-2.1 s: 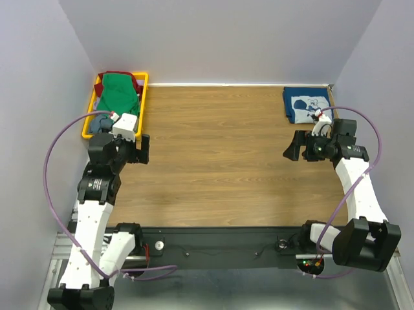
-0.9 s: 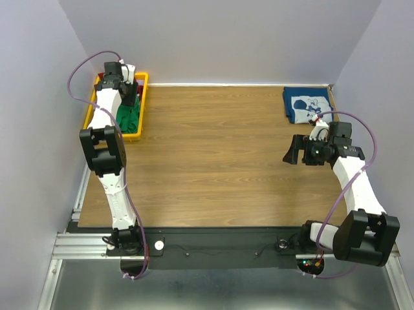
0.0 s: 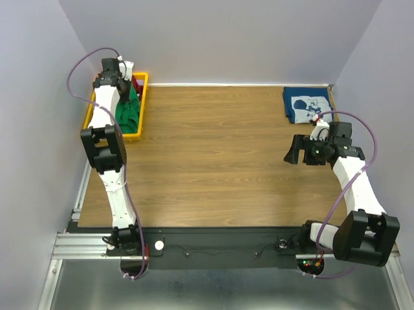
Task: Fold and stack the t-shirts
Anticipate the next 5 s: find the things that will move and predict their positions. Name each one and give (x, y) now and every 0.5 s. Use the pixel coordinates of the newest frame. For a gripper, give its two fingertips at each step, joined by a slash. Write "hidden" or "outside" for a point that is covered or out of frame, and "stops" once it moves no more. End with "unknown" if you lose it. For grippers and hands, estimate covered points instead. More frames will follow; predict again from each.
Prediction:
green t-shirt: (123, 105) (169, 113) (216, 120) (229, 153) (229, 160) (229, 160) (229, 160) (230, 153) (233, 128) (226, 95) (226, 142)
left gripper: (128, 98)/(127, 101) (152, 96)/(149, 100) (175, 93)/(172, 98) (167, 130)/(155, 138) (161, 155)/(152, 159) (162, 161)/(154, 163) (161, 158)/(154, 161) (160, 149)/(155, 151) (156, 112)/(153, 115) (153, 85)/(149, 89) (164, 177)/(154, 182)
right gripper: (285, 160)/(296, 164) (286, 159)/(296, 164) (287, 158)/(297, 164) (286, 160)/(297, 164) (284, 158)/(296, 159) (279, 146)/(289, 145) (272, 134)/(280, 133) (277, 124)/(280, 125) (290, 92)/(293, 94) (315, 65)/(318, 70) (304, 142)/(308, 147)

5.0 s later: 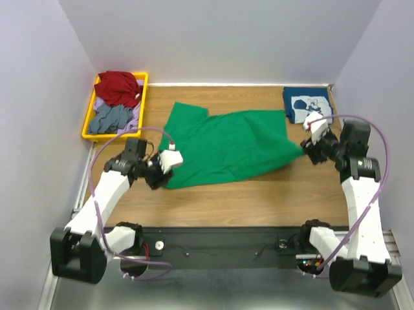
green t-shirt: (226, 146) (232, 149) (232, 149) (232, 149) (232, 149) (232, 149) (232, 149) (232, 149) (231, 155) (230, 165) (230, 166)
left gripper: (164, 184)/(154, 189) (166, 173)/(154, 180) (182, 143)/(172, 146) (192, 137)/(183, 138) (196, 138)/(187, 139) (195, 140)/(188, 139) (196, 141)/(191, 141) (197, 142)/(193, 142) (197, 196)/(191, 195) (190, 231)/(182, 228) (178, 177)/(166, 180)
right gripper: (303, 147)/(307, 152) (296, 156)/(308, 165) (291, 161)/(302, 161) (290, 160)/(301, 160) (290, 160)/(301, 160) (290, 160)/(301, 160) (291, 160)/(302, 159) (292, 160)/(303, 158) (298, 158)/(307, 158) (303, 161)/(311, 162) (298, 185)/(306, 182)

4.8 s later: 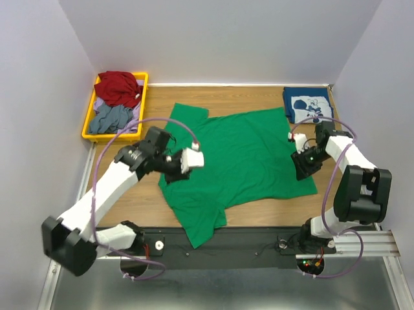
left gripper: (180, 179)/(168, 183) (172, 174)/(163, 174) (160, 170)/(154, 170) (162, 173)/(154, 173) (162, 176)/(153, 176) (161, 174)/(153, 174) (165, 170)/(157, 170) (166, 167)/(157, 166) (177, 114)/(168, 118) (182, 107)/(174, 112) (183, 105)/(176, 109)
right gripper: (298, 179)/(307, 177) (298, 196)/(304, 193) (300, 178)/(309, 176) (290, 177)/(298, 174) (289, 180)/(296, 177) (289, 171)/(296, 168) (284, 183)/(289, 180) (289, 191)/(294, 188) (282, 125)/(291, 123) stops

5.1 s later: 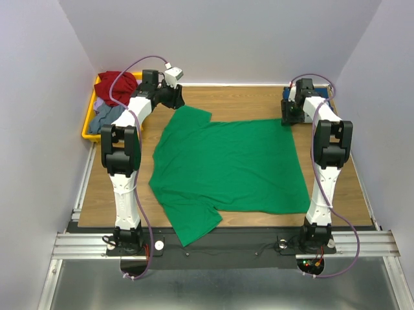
green t-shirt: (226, 171) (226, 171) (226, 171) (226, 171) (226, 171) (226, 171) (226, 170) (226, 170) (227, 174) (227, 182) (227, 183)
left gripper: (183, 105)/(176, 109) (184, 107)/(177, 111) (182, 103)/(177, 107) (182, 107)/(177, 109) (184, 107)/(180, 109) (185, 107)/(181, 109) (180, 107)/(176, 109) (176, 113)/(172, 115) (169, 130)/(165, 132) (166, 155)/(162, 158) (170, 166)/(165, 168)
right gripper: (282, 125)/(290, 125) (283, 120)/(290, 120) (285, 119)/(289, 120) (283, 118)/(288, 119) (282, 118)/(287, 119) (280, 120)/(283, 121) (281, 118)/(284, 120) (285, 116)/(289, 117) (291, 122)/(295, 123) (291, 137)/(295, 138) (289, 147)/(293, 147)

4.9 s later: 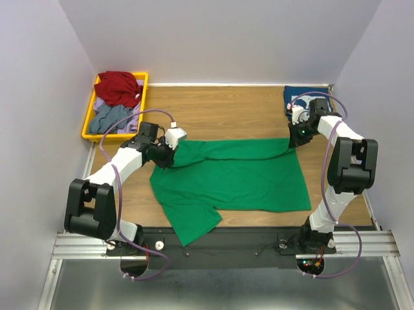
left gripper: (169, 165)/(165, 167) (171, 169)/(166, 171) (174, 173)/(166, 176) (177, 178)/(166, 182) (193, 161)/(183, 163) (199, 162)/(193, 162) (203, 164)/(197, 164) (187, 150)/(177, 152) (178, 147)/(170, 148) (169, 144)/(162, 144) (163, 140)/(158, 141)
right gripper: (289, 147)/(293, 147) (291, 147)/(295, 147) (290, 146)/(296, 146) (289, 145)/(298, 145) (285, 136)/(294, 136) (283, 138)/(293, 137) (284, 138)/(293, 136) (285, 134)/(294, 132) (286, 136)/(293, 134) stops

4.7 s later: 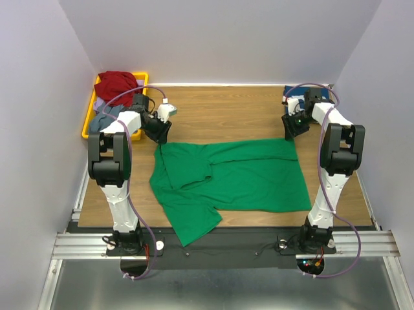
green t-shirt: (227, 183) (225, 179) (224, 175) (222, 169) (221, 163) stops
left gripper: (165, 143)/(159, 143) (162, 139)/(158, 139) (160, 135)/(156, 135) (161, 125)/(156, 127) (164, 115)/(155, 119) (161, 163)/(149, 167) (166, 192)/(154, 197) (169, 195)/(157, 198) (165, 194)/(156, 198) stops
right gripper: (286, 139)/(292, 137) (287, 136)/(292, 135) (288, 134)/(291, 134) (286, 127)/(291, 128) (283, 120)/(292, 121) (292, 165)/(301, 166) (297, 186)/(305, 189) (296, 191)/(304, 194) (300, 188)/(306, 191) stops

